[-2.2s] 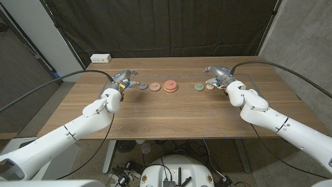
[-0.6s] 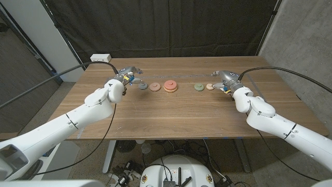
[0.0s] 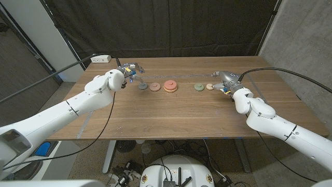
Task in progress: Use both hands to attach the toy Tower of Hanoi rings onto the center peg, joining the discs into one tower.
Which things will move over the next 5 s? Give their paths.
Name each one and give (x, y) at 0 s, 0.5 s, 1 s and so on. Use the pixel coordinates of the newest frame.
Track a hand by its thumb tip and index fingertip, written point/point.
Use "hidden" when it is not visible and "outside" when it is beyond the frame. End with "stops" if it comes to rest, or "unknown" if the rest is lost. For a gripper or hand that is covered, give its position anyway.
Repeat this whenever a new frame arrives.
left hand: (143, 81)/(143, 72) (144, 82)/(146, 73) (147, 83)/(150, 74) (149, 86)/(154, 76) (151, 88)/(156, 79) (153, 90)/(157, 81) (154, 91)/(158, 82) stops

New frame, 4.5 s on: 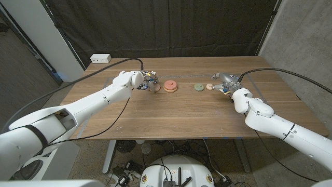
dusty pink ring: (155, 87) (155, 87) (154, 88) (154, 87) (153, 83) (153, 79) (156, 78) (159, 77) (163, 77) (166, 77) (169, 79)
left hand: (155, 92)/(158, 83) (155, 92)/(158, 83) (153, 93)/(157, 83) (152, 91)/(156, 82) (151, 87)/(156, 78) (150, 84)/(156, 75) (154, 83)/(159, 74) (157, 82)/(162, 73) (161, 81)/(166, 72) (164, 82)/(169, 72) (166, 83)/(172, 74)

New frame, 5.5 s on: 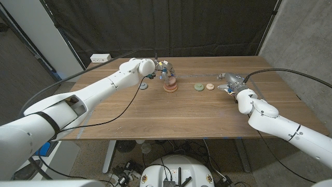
left hand: (168, 85)/(174, 76) (168, 86)/(174, 77) (169, 86)/(175, 77) (169, 87)/(175, 78) (169, 87)/(174, 78) (169, 87)/(173, 77) (168, 86)/(172, 77) (165, 85)/(169, 75) (161, 85)/(164, 74) (156, 85)/(159, 74) (151, 84)/(154, 75)

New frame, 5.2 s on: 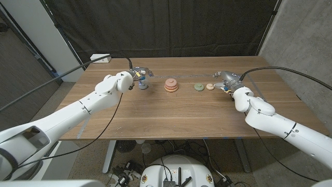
left hand: (149, 84)/(153, 75) (145, 85)/(148, 76) (143, 86)/(144, 76) (142, 86)/(142, 76) stops
right hand: (214, 86)/(213, 76) (213, 86)/(212, 76) (212, 86)/(211, 76) (211, 86)/(210, 76) (210, 87)/(210, 76) (208, 86)/(207, 74) (205, 85)/(205, 73) (202, 84)/(203, 73) (200, 84)/(201, 73) (199, 85)/(200, 74) (198, 86)/(200, 76)

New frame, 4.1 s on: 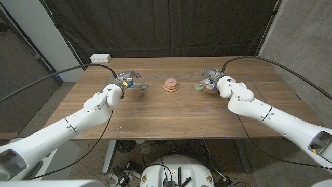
right hand: (200, 84)/(201, 73) (199, 85)/(200, 75) (198, 86)/(200, 76) (197, 87)/(200, 77) (198, 89)/(200, 79) (198, 91)/(200, 81) stops

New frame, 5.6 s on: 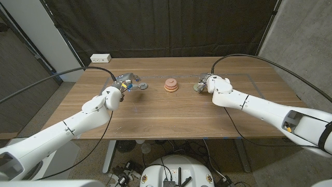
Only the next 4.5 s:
green ring: (198, 87) (198, 85) (198, 82) (198, 78) (196, 77) (193, 76) (188, 75) (182, 74) (177, 73) (173, 73)
right hand: (198, 92)/(199, 83) (198, 89)/(200, 80) (199, 86)/(200, 77) (198, 83)/(200, 74) (197, 81)/(198, 72) (193, 80)/(195, 71) (189, 79)/(189, 70) (184, 78)/(183, 69) (179, 77)/(177, 68) (175, 77)/(173, 69)

